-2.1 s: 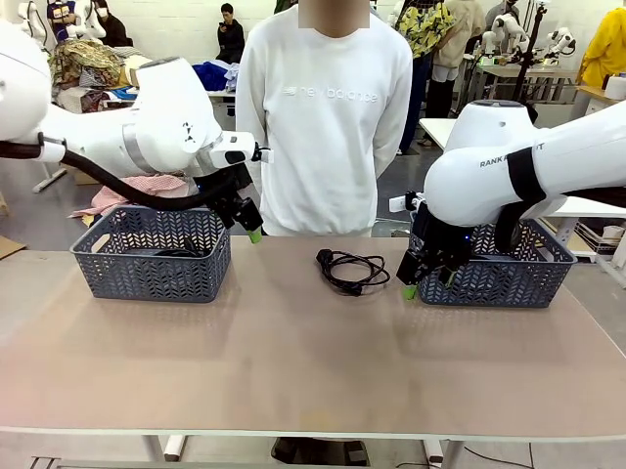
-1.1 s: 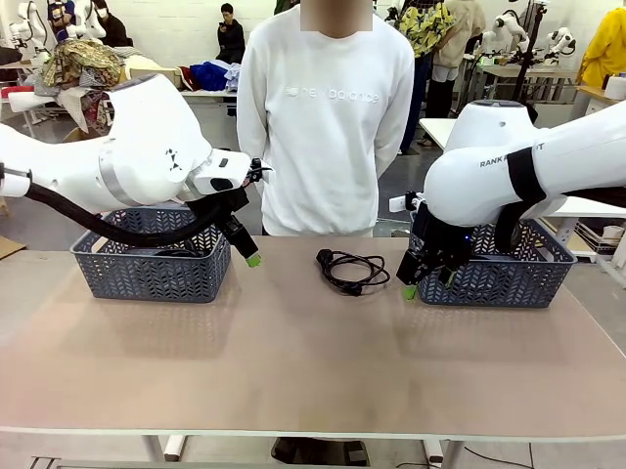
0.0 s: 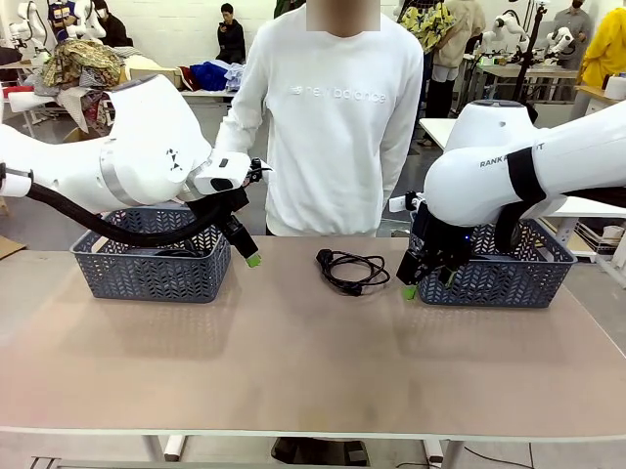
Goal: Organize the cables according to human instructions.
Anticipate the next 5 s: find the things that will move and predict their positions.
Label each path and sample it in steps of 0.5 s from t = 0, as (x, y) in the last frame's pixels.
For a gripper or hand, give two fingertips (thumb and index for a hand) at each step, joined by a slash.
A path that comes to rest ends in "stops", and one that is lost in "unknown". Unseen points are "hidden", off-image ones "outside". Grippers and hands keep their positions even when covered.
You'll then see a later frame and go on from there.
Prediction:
hand on the left: outside outside outside (186, 202)/(173, 220) (182, 203)/(170, 222) (173, 202)/(161, 220) stops
robot's left gripper: (255, 262)/(237, 240) (255, 262)/(237, 240) (255, 262)/(237, 240) (255, 262)/(237, 240) (258, 261)/(236, 241) (287, 253)/(253, 239) (314, 254)/(279, 244) (317, 254)/(281, 244) (318, 255)/(281, 245) (321, 256)/(281, 252) (338, 256)/(300, 258)

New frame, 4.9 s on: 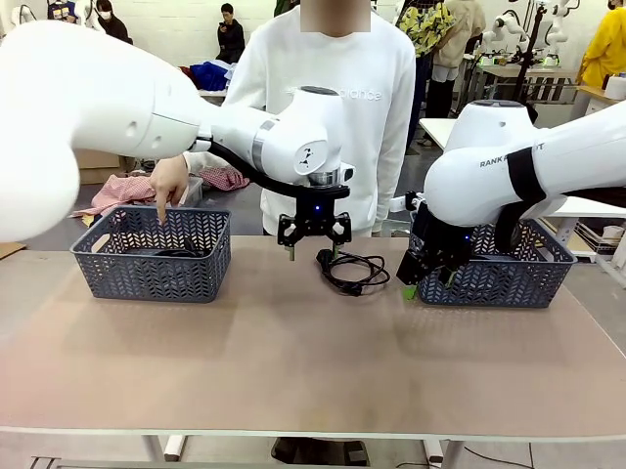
robot's left gripper: (335, 256)/(296, 257) (344, 257)/(308, 263) (345, 261)/(310, 268) (345, 261)/(310, 268) (345, 263)/(311, 270) (350, 267)/(316, 275) (347, 269)/(314, 276) (347, 273)/(314, 280) (343, 276)/(319, 281) (337, 278)/(327, 280) (334, 277)/(331, 278)

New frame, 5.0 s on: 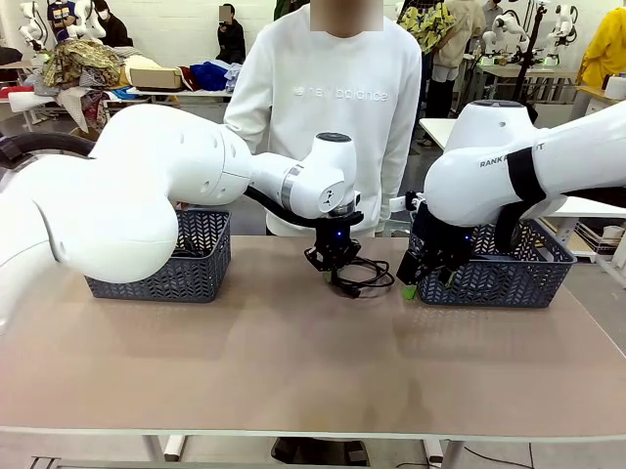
coiled black power cable: (358, 275) (355, 266) (338, 240) (310, 216) (284, 203) (284, 204) (277, 202) (242, 195) (200, 197) (173, 205) (175, 217)
hand on the left: (182, 209)/(170, 228) (181, 204)/(169, 219) (220, 204)/(211, 212) outside outside outside outside outside outside outside outside
robot's left gripper: (334, 277)/(331, 278) (334, 270)/(329, 272) (319, 239)/(313, 241) (283, 210)/(276, 211) (260, 203)/(254, 203) (261, 205)/(255, 205) (260, 205)/(253, 206) (219, 191)/(213, 191) (172, 188)/(166, 188) (150, 200)/(144, 200) (153, 212)/(147, 212)

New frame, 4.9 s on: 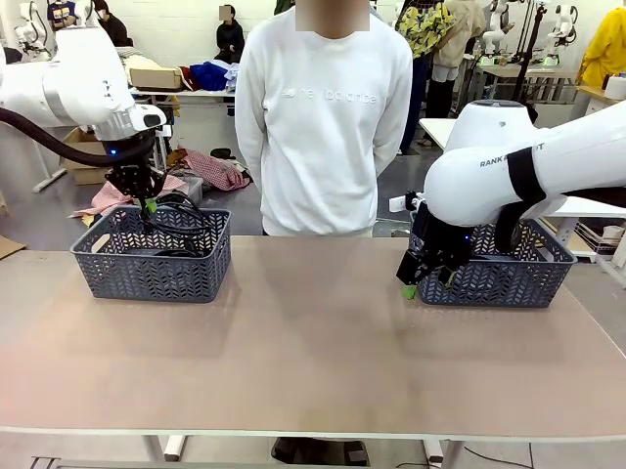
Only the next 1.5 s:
coiled black power cable: (175, 215) (176, 223) (175, 236) (174, 249)
robot's left gripper: (152, 211)/(147, 211) (158, 214)/(145, 213) (165, 211)/(136, 209) (166, 209)/(132, 206)

